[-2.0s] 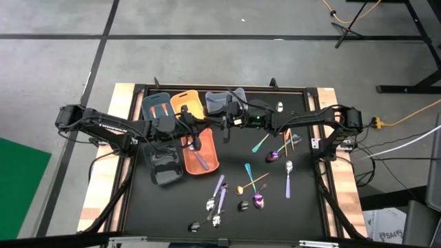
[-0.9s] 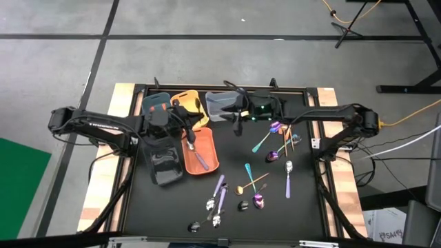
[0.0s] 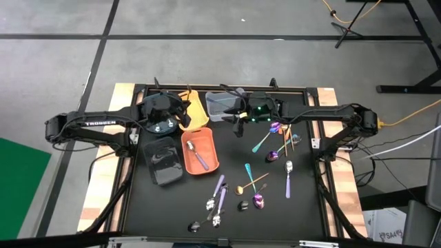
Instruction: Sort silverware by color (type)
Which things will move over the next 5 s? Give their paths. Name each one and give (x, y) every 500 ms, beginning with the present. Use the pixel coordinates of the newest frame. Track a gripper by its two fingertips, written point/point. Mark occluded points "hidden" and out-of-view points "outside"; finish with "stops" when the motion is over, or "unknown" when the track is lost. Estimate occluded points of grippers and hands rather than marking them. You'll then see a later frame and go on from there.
robot's left gripper: (190, 102)/(190, 102) (187, 101)/(188, 102) (192, 109)/(192, 109) (191, 112)/(191, 112) (189, 110)/(191, 112) (189, 109)/(192, 111) (193, 100)/(196, 102) (193, 105)/(196, 107) stops

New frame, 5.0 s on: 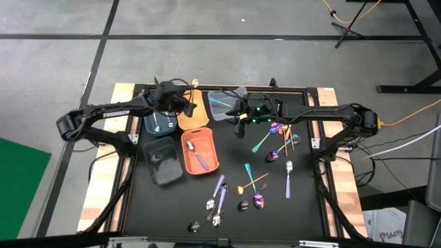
gold spoon: (191, 95) (189, 112) (185, 113) (189, 121) (190, 125) stops
iridescent spoon with green handle: (267, 137) (267, 137) (267, 137) (267, 137) (267, 137) (267, 137) (267, 137) (267, 137) (268, 138) (268, 140) (257, 135)
robot's left gripper: (196, 106)/(197, 106) (192, 124)/(192, 124) (190, 121)/(191, 120) (189, 120)/(191, 119) (192, 113)/(194, 113) (198, 109)/(199, 110) (203, 113)/(204, 114) stops
robot's right gripper: (224, 119)/(225, 114) (224, 119)/(225, 114) (224, 119)/(225, 114) (225, 121)/(227, 116) (230, 124)/(232, 119) (252, 132)/(254, 127) (258, 135)/(257, 130) (266, 141)/(264, 136) (266, 142)/(264, 137) (265, 142)/(265, 141) (253, 138)/(253, 138)

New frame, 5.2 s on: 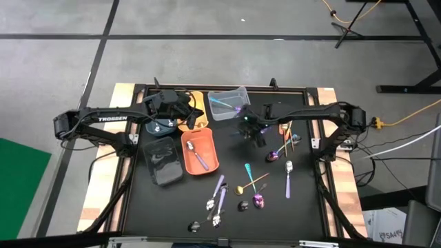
iridescent spoon with green handle: (250, 131) (228, 104) stops
robot's left gripper: (203, 112)/(204, 113) (203, 111)/(204, 112) (203, 112)/(204, 113) (202, 111)/(204, 113) (202, 111)/(204, 113) (194, 116)/(195, 117) (173, 129)/(173, 129) (175, 132)/(175, 132) (175, 127)/(175, 127) (179, 112)/(179, 112) (179, 123)/(179, 123)
robot's right gripper: (245, 133)/(245, 132) (224, 105)/(224, 105) (225, 101)/(225, 101) (225, 103)/(225, 103) stops

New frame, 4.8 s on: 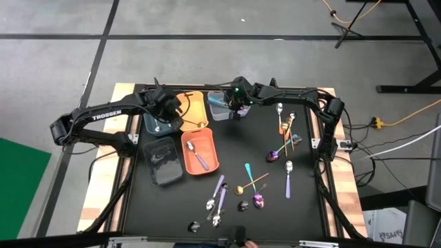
gold spoon: (191, 122) (191, 122) (193, 119) (195, 117) stops
robot's left gripper: (182, 120)/(183, 120) (175, 121)/(175, 121) (178, 114)/(178, 114) (176, 105)/(176, 105) (181, 106)/(181, 106) (194, 108)/(194, 108) (200, 121)/(200, 121) stops
robot's right gripper: (225, 104)/(226, 102) (225, 104)/(226, 102) (225, 104)/(226, 102) (225, 104)/(226, 102) (234, 100)/(235, 98) (264, 110)/(266, 108) (275, 134)/(276, 132) (280, 143)/(282, 141) stops

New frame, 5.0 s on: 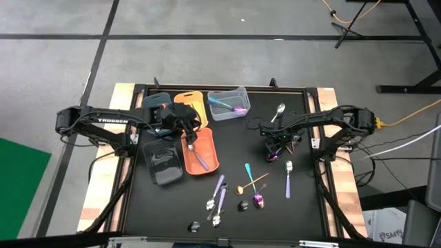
gold spoon: (282, 141) (279, 139) (255, 132) (236, 136) (224, 136) (217, 135) (217, 134) (217, 134) (215, 134) stops
robot's left gripper: (202, 124)/(202, 124) (201, 124)/(201, 124) (201, 124)/(202, 126) (205, 129)/(205, 132) (211, 131)/(212, 132) (214, 134)/(215, 136) stops
robot's right gripper: (283, 143)/(284, 143) (279, 141)/(279, 141) (259, 136)/(259, 136) (239, 132)/(239, 132) (227, 127)/(227, 127) (218, 126)/(218, 126) (216, 126)/(216, 126) (217, 128)/(217, 128) (215, 127)/(215, 127) stops

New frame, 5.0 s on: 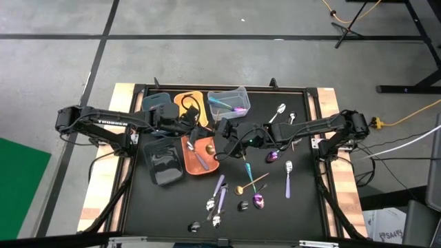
gold spoon: (213, 134) (214, 132) (205, 114) (199, 111) (195, 109) (194, 111) (192, 113) (189, 115) stops
robot's left gripper: (215, 134)/(215, 134) (215, 131)/(215, 131) (205, 114)/(206, 114) (192, 104)/(192, 104) (193, 110)/(193, 110) (193, 111)/(193, 111) (193, 112)/(194, 112) (190, 113)/(193, 113) (192, 110)/(195, 110) (195, 100)/(197, 101) (198, 107)/(200, 109)
robot's right gripper: (214, 126)/(214, 126) (215, 127)/(212, 125) (223, 117)/(220, 113) (238, 111)/(238, 106) (236, 116)/(236, 111) (236, 116)/(236, 111) (236, 116)/(236, 111) (236, 116)/(236, 111) (240, 114)/(241, 108) (249, 111)/(251, 105) (273, 97)/(278, 93)

